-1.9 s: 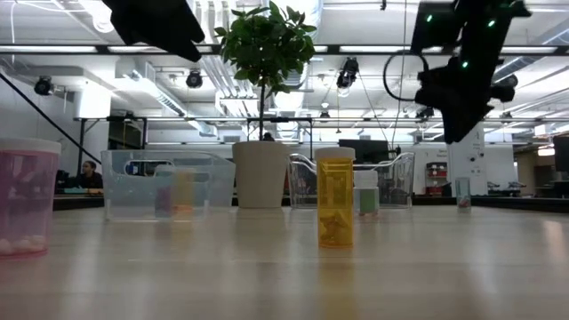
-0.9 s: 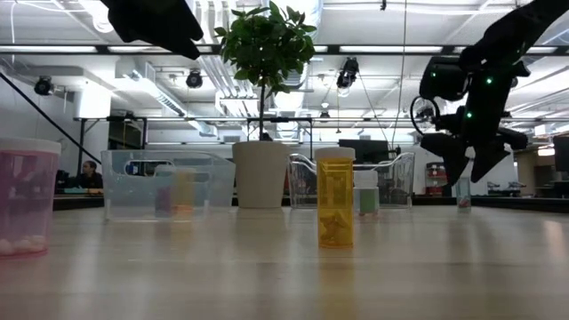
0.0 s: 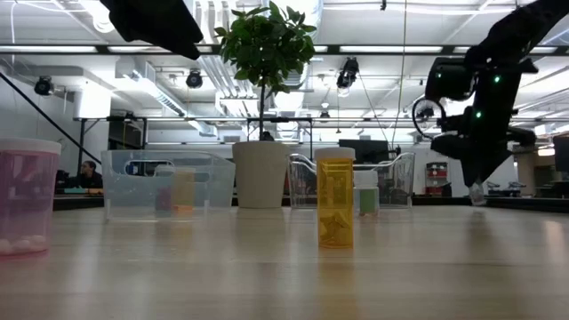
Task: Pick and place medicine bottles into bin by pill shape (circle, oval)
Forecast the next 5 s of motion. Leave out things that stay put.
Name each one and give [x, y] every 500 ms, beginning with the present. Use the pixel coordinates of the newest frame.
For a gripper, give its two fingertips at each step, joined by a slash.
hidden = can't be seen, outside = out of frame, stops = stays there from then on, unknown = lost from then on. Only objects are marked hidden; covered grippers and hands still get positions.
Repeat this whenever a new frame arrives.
small clear bottle with teal label: [476, 189] [426, 110] [318, 42] [230, 73] [209, 138] [204, 174] [207, 188] [208, 194] stops
robot's left gripper: [196, 55]/[199, 39] [160, 42]/[158, 26] [157, 24]/[164, 11] stops
robot's right gripper: [465, 183]/[472, 181] [421, 100]/[425, 106] [321, 24]/[321, 34] [231, 59]/[235, 66] [206, 139]/[211, 142] [191, 168]/[197, 170] [190, 169]/[202, 171] [230, 90]/[237, 101] [324, 51]/[328, 68] [361, 104]/[368, 108] [364, 143]/[376, 144]

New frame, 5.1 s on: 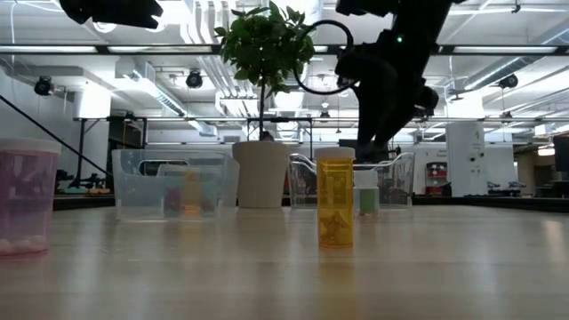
white-capped bottle with green label: [366, 195] [366, 195] [366, 195] [315, 151] [263, 106] [212, 98] [187, 139] [181, 176] [180, 191] stops
robot's left gripper: [157, 23]/[162, 12] [157, 23]/[162, 13] [157, 23]/[161, 13] [157, 24]/[161, 13] [155, 26]/[161, 17] [155, 25]/[160, 16] [155, 24]/[160, 16] [155, 24]/[161, 15] [157, 23]/[161, 12] outside outside
robot's right gripper: [361, 148]/[374, 150] [350, 164]/[365, 167] [351, 178]/[367, 179] [356, 188]/[365, 188] [286, 104]/[296, 111] [194, 74]/[205, 83] [179, 133]/[190, 137] [172, 141]/[192, 147] [230, 103]/[243, 111] [342, 38]/[336, 55] outside/[359, 26]

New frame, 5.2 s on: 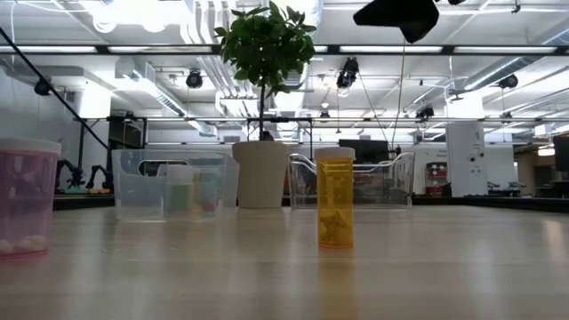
pink pill bottle: [21, 197] [44, 196] [51, 196] [62, 172] [98, 95] [111, 86] [116, 77] [157, 70] [255, 68] [313, 113] [348, 165]
robot's left gripper: outside [4, 220]/outside [83, 223]/[76, 224] [90, 203]/[86, 203] [128, 133]/[123, 130] [141, 121]/[137, 119] [151, 108]/[146, 106] [150, 110]/[142, 106] [138, 86]/[122, 80] [145, 82]/[134, 76] [156, 86]/[150, 81]
robot's right gripper: outside/[359, 11] outside/[351, 5] outside/[351, 5] outside/[308, 23] outside/[169, 26] [93, 8]/[122, 43] [98, 13]/[119, 39] [106, 16]/[119, 32] [243, 33]/[247, 39] [325, 120]/[331, 121] [346, 164]/[352, 164]

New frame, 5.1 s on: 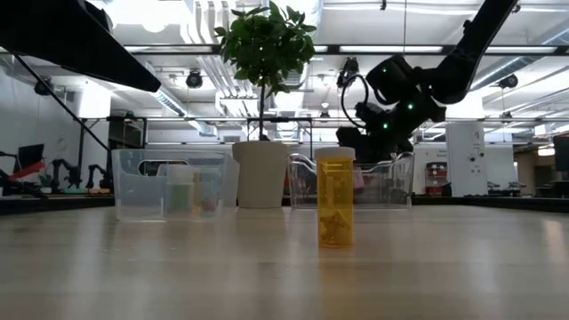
pink pill bottle: [355, 176] [360, 190] stops
amber pill bottle: [335, 197] [335, 197] [335, 197] [341, 198] [350, 187] [347, 169] [337, 164] [327, 159] [321, 167] [318, 182] [314, 198]
robot's left gripper: [157, 86]/[151, 80] [157, 84]/[152, 78] [249, 66]/[249, 46] [315, 136]/[329, 127] [336, 164]/[351, 164] [344, 96]/[352, 94] [317, 110]/[323, 110] [314, 140]/[321, 140] [313, 148]/[321, 148] [314, 134]/[328, 134] [330, 42]/[345, 37]
robot's right gripper: [345, 166]/[352, 166] [343, 157]/[354, 157] [360, 103]/[368, 108] [386, 59]/[387, 73] [386, 59]/[388, 73] [398, 41]/[397, 56] [409, 33]/[407, 48] [412, 44]/[409, 57] [414, 43]/[411, 58] [447, 53]/[442, 74] outside

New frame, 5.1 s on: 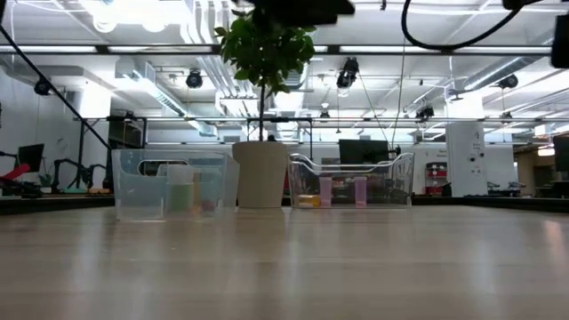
salmon-coloured pill bottle: hidden hidden hidden hidden [468, 121] [395, 134] [387, 177] [386, 185] [386, 190] stops
robot's left gripper: [329, 23]/[343, 16] outside outside outside outside outside outside outside outside outside outside
robot's right gripper: outside outside outside outside [450, 102]/[454, 107] [375, 124]/[379, 124] [377, 176]/[380, 175] [379, 152]/[385, 151] [444, 46]/[452, 64] outside outside

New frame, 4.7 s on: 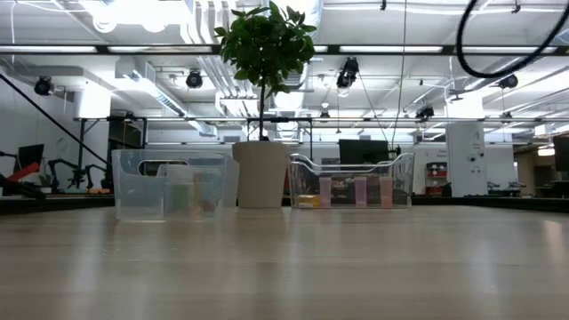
pink pill bottle: hidden hidden hidden [435, 92] [376, 148] [354, 179] [355, 190] stops
robot's left gripper: outside outside outside outside outside outside outside [139, 37]/[135, 29] [129, 50]/[126, 42] [127, 56]/[127, 49] [129, 61]/[130, 56]
robot's right gripper: outside outside outside [400, 78]/[404, 82] [353, 148]/[357, 149] [346, 175]/[350, 175] [342, 146]/[350, 148] [365, 54]/[363, 62] [425, 26]/[417, 32] [441, 64]/[432, 82] [445, 72]/[441, 77]

